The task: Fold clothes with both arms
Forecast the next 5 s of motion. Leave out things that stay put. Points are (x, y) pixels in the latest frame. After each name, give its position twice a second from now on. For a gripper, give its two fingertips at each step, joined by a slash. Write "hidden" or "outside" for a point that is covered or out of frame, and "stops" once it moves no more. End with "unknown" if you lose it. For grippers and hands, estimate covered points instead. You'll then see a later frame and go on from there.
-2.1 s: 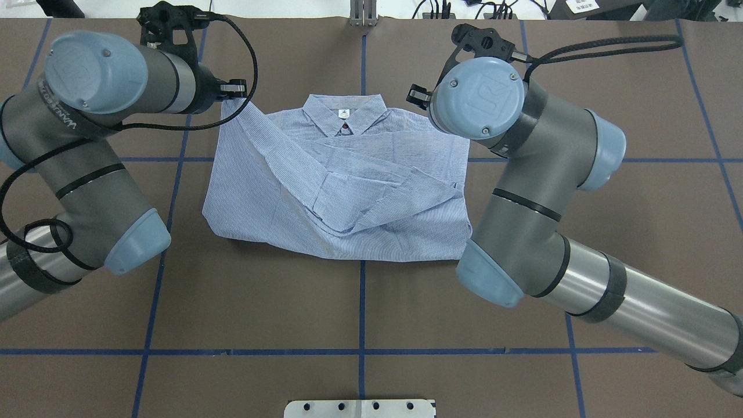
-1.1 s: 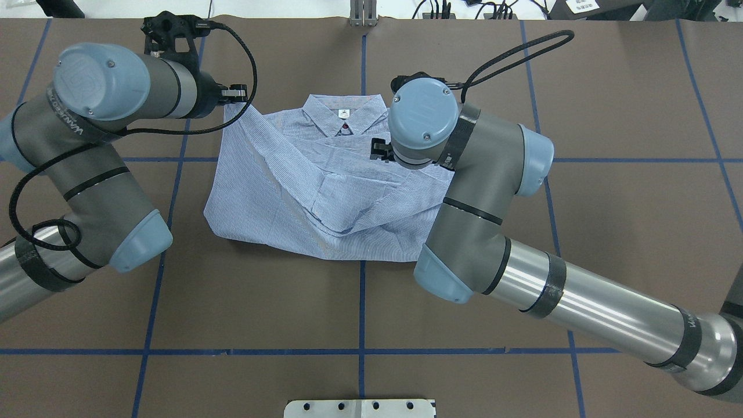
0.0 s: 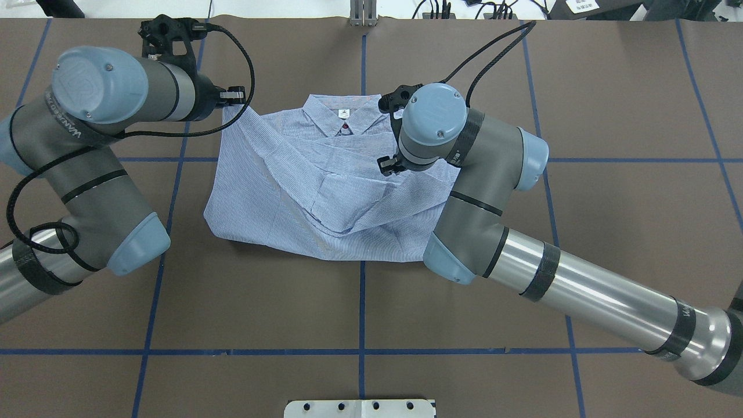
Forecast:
light blue striped shirt: (339, 182) (339, 182) (339, 182) (345, 181) (351, 179) stops
robot's left gripper: (231, 100)/(232, 100) (230, 101)/(231, 101) (230, 101)/(231, 101) (233, 102)/(234, 102) (233, 105)/(235, 105) (241, 111)/(242, 111) (258, 102)/(259, 102) (254, 98)/(262, 99) (220, 84)/(258, 93) (194, 125)/(231, 135) (200, 198)/(236, 206)
robot's right gripper: (397, 172)/(423, 163) (409, 177)/(421, 172) (417, 186)/(417, 186) (437, 154)/(438, 154) (486, 100)/(486, 100) (485, 111)/(486, 111) (482, 111)/(482, 111) (482, 110)/(490, 109) (464, 107)/(502, 104) (470, 111)/(514, 108) (470, 113)/(514, 110)

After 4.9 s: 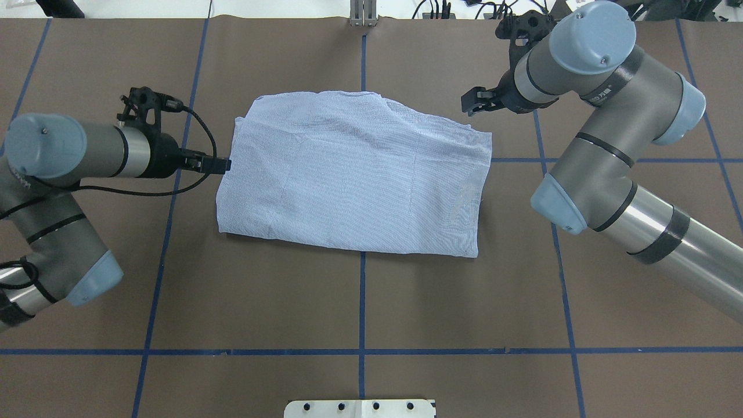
light blue striped shirt: (353, 174) (353, 174) (353, 174) (355, 174) (341, 175) (304, 169) (284, 146) (280, 134) stops
robot's left gripper: (195, 181)/(231, 190) (213, 219)/(245, 223) (222, 221)/(249, 224) (239, 220)/(248, 221) (213, 201)/(213, 201) (183, 97)/(183, 98) (230, 24)/(231, 24) (202, 24)/(229, 32) (157, 48)/(195, 60) (147, 57)/(186, 70) (147, 58)/(186, 70)
robot's right gripper: (470, 112)/(514, 110) (469, 113)/(513, 111) (469, 113)/(513, 111) (468, 113)/(513, 111) (467, 115)/(511, 113) (466, 117)/(510, 115) (462, 118)/(506, 117) (416, 131)/(460, 137) (352, 168)/(392, 189) (326, 181)/(357, 205) (328, 190)/(351, 205)

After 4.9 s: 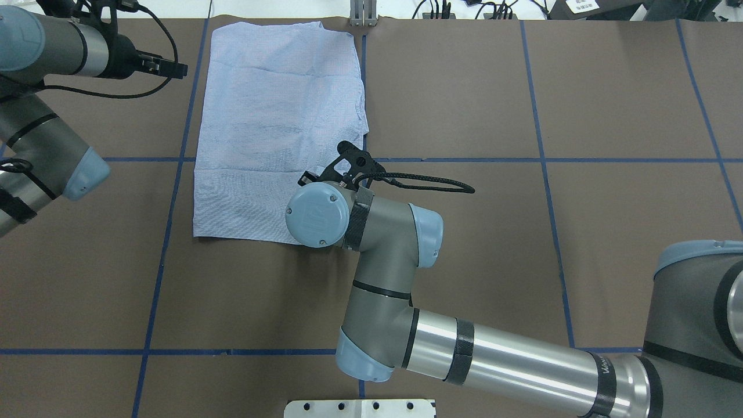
light blue striped shirt: (280, 134) (280, 134) (280, 134) (280, 134) (280, 134) (280, 134) (289, 144) (309, 168) (329, 192) stops
robot's left gripper: (147, 58)/(186, 70) (147, 58)/(186, 71) (147, 58)/(186, 71) (147, 59)/(186, 71) (147, 59)/(186, 72) (147, 59)/(186, 72) (148, 59)/(187, 72) (150, 60)/(189, 73) (186, 104)/(223, 108) (210, 224)/(245, 216) (239, 277)/(260, 261)
robot's right gripper: (328, 189)/(350, 205) (330, 192)/(352, 207) (327, 202)/(348, 217) (327, 210)/(347, 224) (329, 212)/(348, 225) (340, 220)/(340, 220) (352, 212)/(352, 213) (401, 247)/(401, 247) (402, 277)/(403, 278) stops

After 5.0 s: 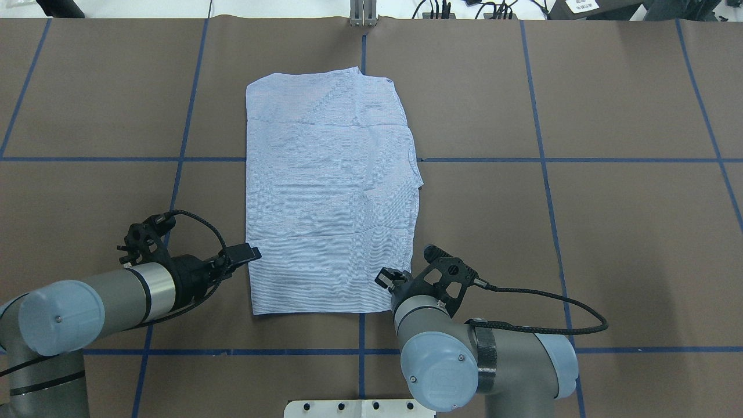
light blue striped shirt: (330, 193) (330, 193) (330, 193) (330, 193) (330, 193) (331, 194) (346, 225) (356, 236) (354, 217) (349, 191) (348, 177)
robot's left gripper: (239, 276)/(260, 261) (249, 298)/(270, 283) (252, 311)/(274, 296) (252, 311)/(271, 298) (253, 311)/(270, 299) (266, 304)/(267, 303) (278, 301)/(278, 301) (276, 308)/(276, 308) (301, 202)/(302, 202) (282, 125)/(283, 125) (294, 114)/(295, 114)
robot's right gripper: (404, 276)/(405, 276) (404, 276)/(404, 276) (402, 276)/(403, 276) (402, 276)/(403, 276) (402, 276)/(403, 276) (402, 276)/(403, 276) (408, 313)/(408, 313) (426, 309)/(426, 309) (431, 223)/(431, 224) (429, 162)/(430, 162) (403, 138)/(403, 138)

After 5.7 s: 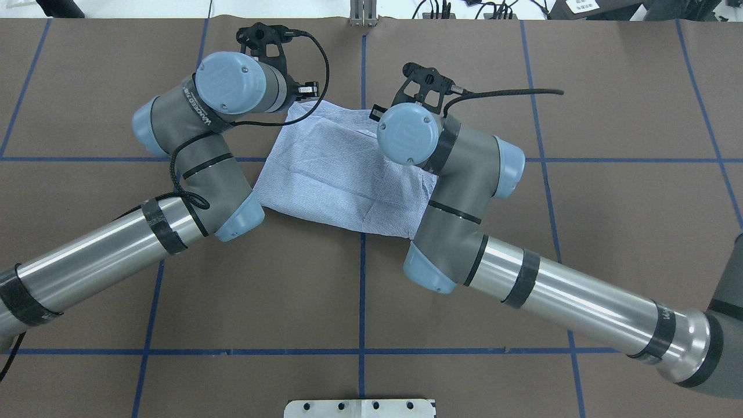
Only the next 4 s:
robot's left gripper: (289, 95)/(304, 95) (213, 85)/(254, 93) (91, 72)/(134, 94) outside outside outside stops
robot's right gripper: (398, 120)/(416, 128) (448, 93)/(493, 105) (623, 104)/(676, 101) outside outside outside stops

